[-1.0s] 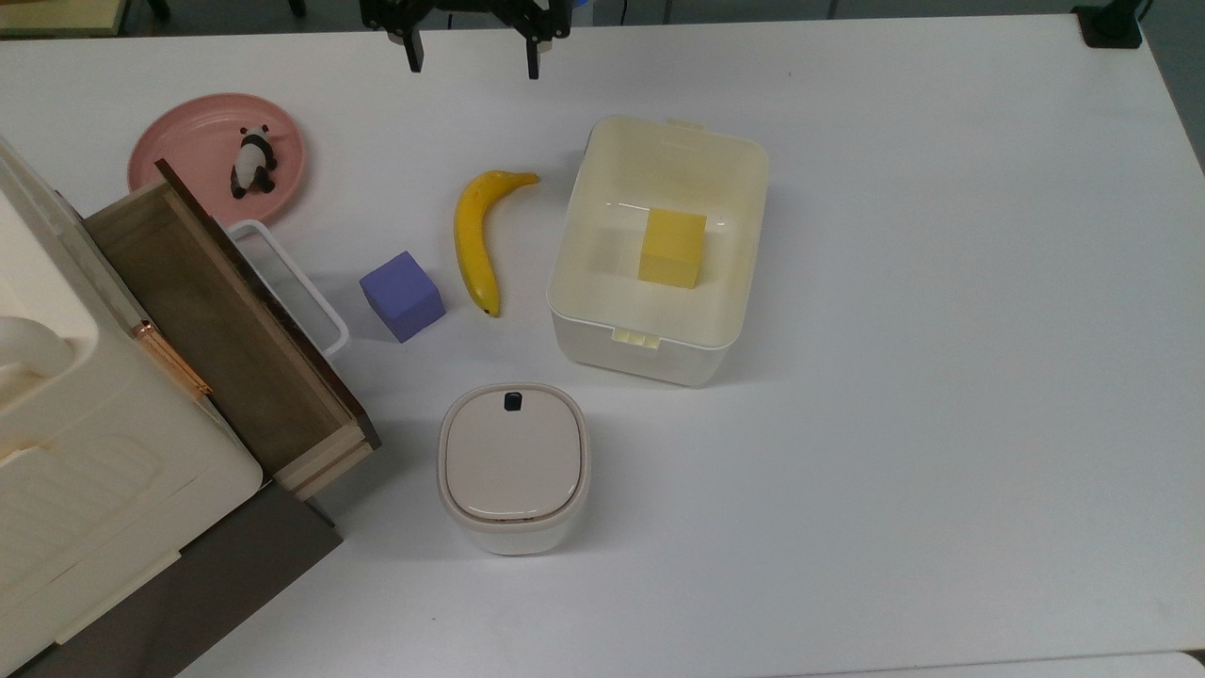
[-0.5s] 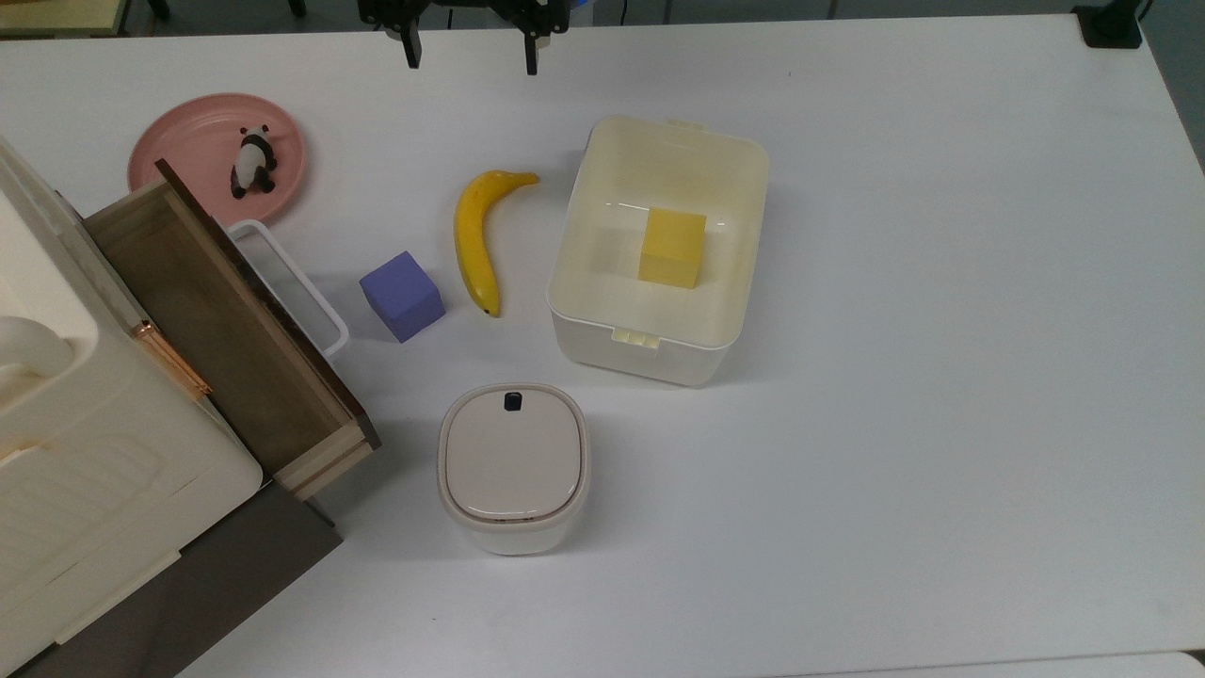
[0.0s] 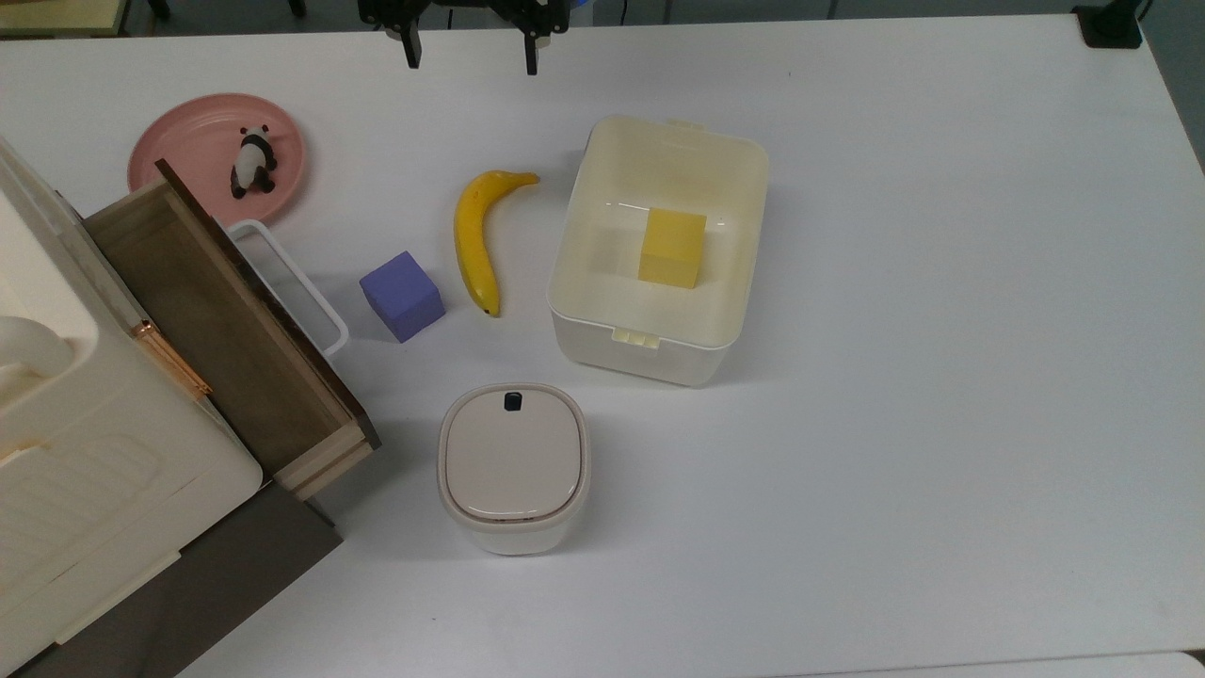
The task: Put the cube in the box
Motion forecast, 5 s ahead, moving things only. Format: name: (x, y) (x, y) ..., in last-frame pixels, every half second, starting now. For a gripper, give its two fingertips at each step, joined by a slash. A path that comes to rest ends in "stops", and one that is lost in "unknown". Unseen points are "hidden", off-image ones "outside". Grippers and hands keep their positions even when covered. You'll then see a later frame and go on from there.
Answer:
purple cube: (401, 296) (401, 296) (401, 296) (401, 296) (401, 296) (401, 296) (401, 296) (401, 296) (401, 298) (398, 303) (437, 292)
gripper: (419, 61)/(527, 66) (392, 42)/(497, 55) (357, 83)/(440, 123) (341, 143)/(394, 200) (354, 198)/(405, 255) (371, 235)/(420, 291) (381, 259)/(429, 315) (387, 258)/(433, 313) (395, 273)/(426, 307) (394, 278)/(423, 311) (428, 265)/(465, 294)

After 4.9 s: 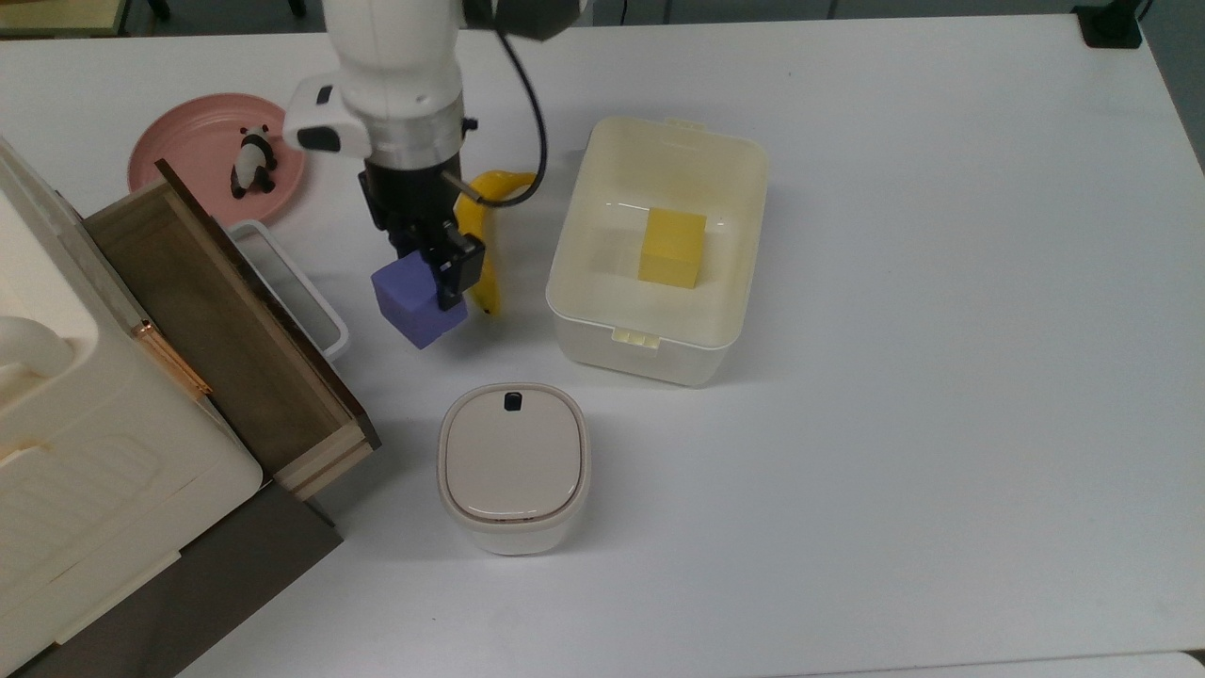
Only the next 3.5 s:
purple cube: (418, 298) (518, 266) (612, 220) (636, 280) (666, 307) stops
gripper: (413, 272)/(449, 302) (503, 240)/(549, 264) (600, 198)/(652, 217) (607, 157)/(685, 185) (604, 153)/(686, 183) (529, 99)/(628, 124) (394, 71)/(500, 93) (405, 77)/(511, 96)

